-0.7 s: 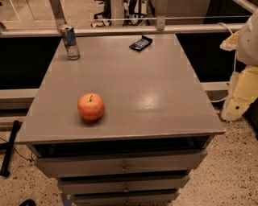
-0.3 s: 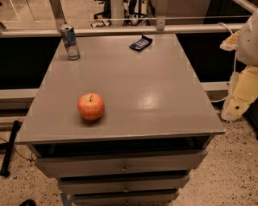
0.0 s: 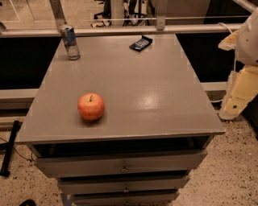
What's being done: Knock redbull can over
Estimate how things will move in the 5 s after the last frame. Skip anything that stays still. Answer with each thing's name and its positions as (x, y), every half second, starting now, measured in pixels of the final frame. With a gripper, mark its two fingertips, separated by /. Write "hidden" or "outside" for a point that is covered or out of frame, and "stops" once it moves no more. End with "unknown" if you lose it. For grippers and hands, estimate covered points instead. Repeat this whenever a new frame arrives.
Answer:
blue and silver Red Bull can: (70, 42) (70, 42) (70, 42) (70, 42) (70, 42) (70, 42) (70, 42) (70, 42) (70, 42) (71, 42) (76, 39)
robot gripper: (225, 117)/(220, 46) (190, 104)/(193, 47) (152, 91)/(163, 42) (127, 82)/(142, 37) (118, 78)/(134, 36) (102, 73)/(120, 34) (85, 66)/(103, 31) (68, 59)/(87, 27) (62, 52)/(77, 30) (64, 45)/(71, 35) (70, 41)/(74, 34)

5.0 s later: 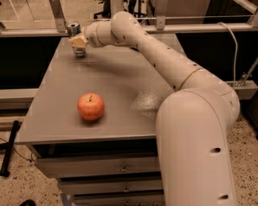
blue and silver Red Bull can: (76, 39) (85, 30) (95, 31) (104, 40) (105, 56) (98, 70) (90, 76) (84, 75) (84, 76) (84, 77) (83, 72)
robot gripper: (70, 41)/(74, 34) (80, 33)/(84, 25) (90, 36)/(94, 26) (100, 46)/(102, 35) (102, 62)/(103, 50) (96, 76)/(95, 63) (90, 83)/(88, 68) (87, 88)/(82, 67) (90, 89)/(83, 59) (94, 87)/(88, 52) (102, 84)/(102, 46)

